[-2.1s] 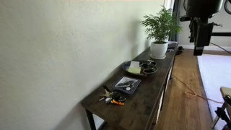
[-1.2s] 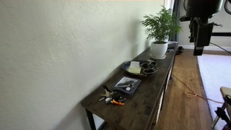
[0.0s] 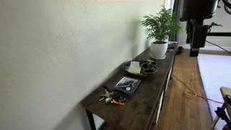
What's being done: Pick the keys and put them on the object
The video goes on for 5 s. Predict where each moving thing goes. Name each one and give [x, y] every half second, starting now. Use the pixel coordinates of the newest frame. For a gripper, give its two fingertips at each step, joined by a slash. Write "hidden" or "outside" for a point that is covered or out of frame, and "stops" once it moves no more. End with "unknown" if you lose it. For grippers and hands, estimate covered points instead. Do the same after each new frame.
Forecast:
gripper: [189, 43]/[193, 55] [167, 51]/[167, 62] [149, 59]/[147, 70] [149, 60]/[146, 70] [147, 65]/[146, 76] [137, 71]/[138, 82] [126, 76]/[129, 87] [125, 78]/[127, 89] [124, 84]/[128, 95] [119, 88]/[124, 99] [115, 91]/[120, 101]

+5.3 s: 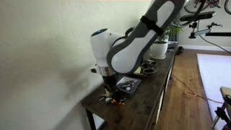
key bunch with black fobs: [112, 95] [112, 96] [112, 96] [115, 95] [118, 90] [119, 87] [120, 80] [122, 78] [125, 80] [127, 82] [128, 83]
gripper: [113, 92]/[118, 101] [113, 93]/[115, 97] [113, 93]/[115, 95] [115, 87]/[116, 89] [119, 82]/[120, 84] [120, 81]/[121, 82] [120, 72]/[121, 74] [126, 71]/[127, 73] [130, 76]/[130, 78] [129, 79]/[130, 81] [129, 77]/[132, 82]

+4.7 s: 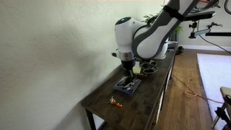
gripper: [130, 79]/[131, 82] [129, 76]/[132, 83] [126, 73]/[129, 83] [122, 75]/[126, 85] [117, 82]/[122, 94] [114, 89]/[120, 102] [112, 92]/[118, 104] [111, 95]/[116, 104] [111, 98]/[113, 101] [110, 97]/[111, 98] [109, 94]/[110, 95]

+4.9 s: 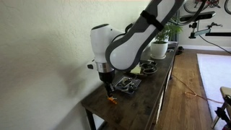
keys with orange keychain: [112, 99] [112, 99] [112, 99] [112, 99] [112, 99] [112, 99] [112, 99] [112, 98] [112, 98] [112, 98] [112, 93]
gripper: [109, 95]/[110, 97] [108, 89]/[109, 90] [108, 86]/[112, 92] [110, 87]/[116, 97] [110, 89]/[114, 100] [110, 90]/[112, 102] [110, 93]/[111, 102] [110, 97]/[110, 100] [109, 98]/[109, 99] [109, 98]/[109, 99] [106, 93]/[107, 93]

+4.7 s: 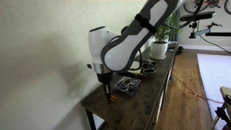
keys with orange keychain: [112, 97] [113, 90] [114, 83] [117, 78] [125, 75] [127, 77] [130, 79] [135, 86] [138, 90] stops
gripper: [108, 97]/[109, 98] [106, 90]/[106, 91] [107, 83]/[107, 84] [115, 76]/[115, 77] [123, 75]/[123, 75] [127, 77]/[127, 78] [127, 78]/[127, 79] [127, 79]/[128, 82] [126, 75]/[126, 83] [123, 74]/[123, 84] [123, 74]/[122, 83]

